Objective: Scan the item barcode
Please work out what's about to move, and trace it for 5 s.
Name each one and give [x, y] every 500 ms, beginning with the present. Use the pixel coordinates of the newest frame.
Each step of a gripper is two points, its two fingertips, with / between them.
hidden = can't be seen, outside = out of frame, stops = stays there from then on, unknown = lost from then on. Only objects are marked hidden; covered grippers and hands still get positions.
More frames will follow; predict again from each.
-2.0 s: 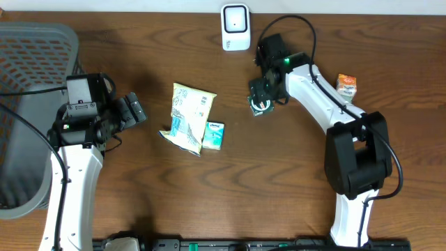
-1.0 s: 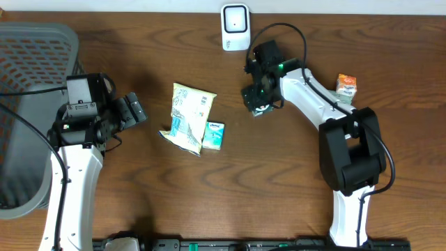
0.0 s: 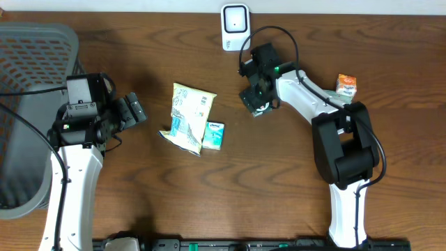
dark green square box with round label: [261, 105] [261, 104] [248, 109] [237, 93] [232, 75] [231, 70] [230, 67] [236, 74] [233, 73] stops
robot's right gripper: [246, 102]/[265, 91] [248, 99]/[263, 94] [242, 106]/[255, 102] [223, 77]/[230, 75] [221, 56]/[225, 59] [221, 56]/[225, 59] [224, 50]/[236, 48] [224, 36]/[242, 26] [229, 50]/[247, 43] [225, 67]/[241, 61] [222, 79]/[242, 64]

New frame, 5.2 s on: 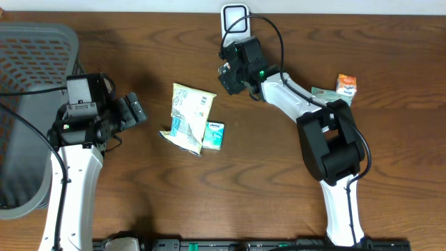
dark green square box with round label: [231, 72] [233, 70] [233, 70] [236, 81] [241, 92] [243, 104] [243, 106] [242, 107] [242, 106] [242, 105] [236, 94]
robot's right gripper: [223, 79]/[243, 65] [229, 78]/[248, 65] [232, 78]/[244, 69] [235, 91]/[247, 84] [240, 96]/[254, 88] [244, 108]/[261, 96] [233, 110]/[251, 87] [236, 108]/[252, 83] [235, 109]/[248, 88] [237, 105]/[247, 91] [233, 89]/[243, 81]

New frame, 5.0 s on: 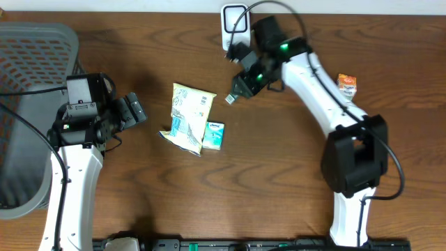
dark green square box with round label: [236, 94] [231, 75] [229, 62] [229, 49] hidden hidden hidden [213, 30] [222, 59] [237, 109] [240, 119]
robot's right gripper: [233, 89]/[243, 81] [235, 67]/[239, 66] [234, 58]/[239, 61] [228, 32]/[242, 25] [230, 16]/[239, 5] [234, 17]/[239, 5] [235, 18]/[241, 4] [222, 28]/[231, 13] [213, 73]/[223, 61] [271, 83]/[286, 75] [226, 99]/[226, 99]

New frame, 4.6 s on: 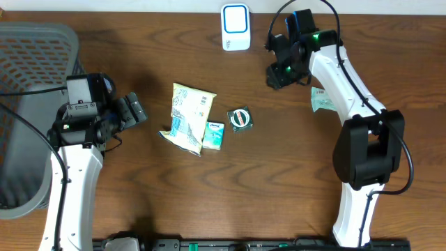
dark green square box with round label: [240, 119] [240, 119] [250, 117] [288, 107] [317, 107] [339, 107] stops
teal tissue pack: [213, 135] [213, 135] [213, 135] [213, 135] [213, 135] [213, 135] [213, 135] [213, 135] [213, 137] [227, 128] [231, 127]
small orange pack: hidden [346, 86] [346, 86] [346, 86] hidden hidden [364, 77] stops
pale green wipes packet: [332, 100] [332, 100] [332, 100] [332, 100] hidden hidden [367, 98] stops
robot's right gripper: [266, 82]/[281, 76] [220, 107]/[220, 107] [235, 123]/[235, 123] [284, 110]/[284, 110] [324, 111]/[324, 111] [262, 95]/[272, 95] [212, 130]/[218, 129] [188, 142]/[200, 138] [198, 148]/[210, 144] [222, 134]/[234, 130] [232, 111]/[243, 107]

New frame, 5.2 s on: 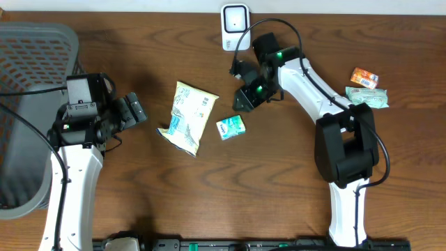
teal tissue pack: [231, 127] [231, 127] [225, 123] [219, 119] [248, 81] [255, 79] [257, 80] [262, 72] [270, 65] stops
robot's right gripper: [234, 109]/[243, 102] [232, 123]/[237, 116] [237, 122]/[237, 122] [229, 113]/[229, 113] [260, 80]/[260, 80] [271, 75]/[271, 75] [266, 93]/[266, 93] [260, 38]/[260, 38] [267, 40]/[277, 39] [274, 57]/[285, 58] [271, 62]/[279, 63]

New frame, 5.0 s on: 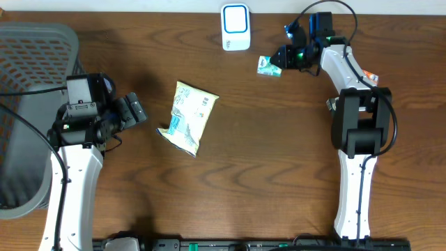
teal tissue pack: [269, 66] [260, 82] [257, 92] [248, 72] [246, 67] [243, 44] [232, 11] hidden hidden hidden [225, 24]
robot's right gripper: [271, 62]/[279, 63] [265, 81]/[267, 81] [263, 94]/[263, 94] [253, 71]/[253, 71] [252, 69]/[252, 69] [241, 64]/[241, 64] [240, 11]/[240, 11] [239, 10]/[239, 10] [238, 18]/[238, 18] [243, 18]/[243, 18] [236, 26]/[236, 26]

